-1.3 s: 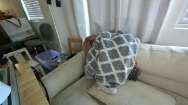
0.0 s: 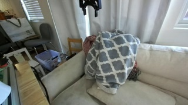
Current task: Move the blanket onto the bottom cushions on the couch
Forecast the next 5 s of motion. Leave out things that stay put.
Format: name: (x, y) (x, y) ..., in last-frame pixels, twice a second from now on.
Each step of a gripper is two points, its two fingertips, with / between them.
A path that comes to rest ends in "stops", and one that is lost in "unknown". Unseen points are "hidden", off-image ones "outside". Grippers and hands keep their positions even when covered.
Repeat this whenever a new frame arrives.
grey and white patterned blanket: (111, 60) (111, 60) (111, 60) (111, 60) (111, 60) (111, 60) (111, 60) (114, 60) (121, 59) (129, 59) (138, 61)
black robot gripper: (85, 15)/(96, 16) (91, 20)/(102, 21) (97, 25)/(107, 26) (99, 30)/(109, 31) (100, 34)/(110, 35) (102, 35)/(110, 36) (105, 36)/(110, 36) (114, 34)/(117, 34) (135, 28)/(138, 29) (155, 25)/(158, 26) (173, 26)/(176, 27)

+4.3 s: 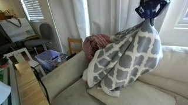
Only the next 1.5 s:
grey and white patterned blanket: (126, 59) (135, 60) (151, 64) (158, 69)
black robot gripper: (150, 25)/(152, 25) (167, 26)/(170, 26) outside outside

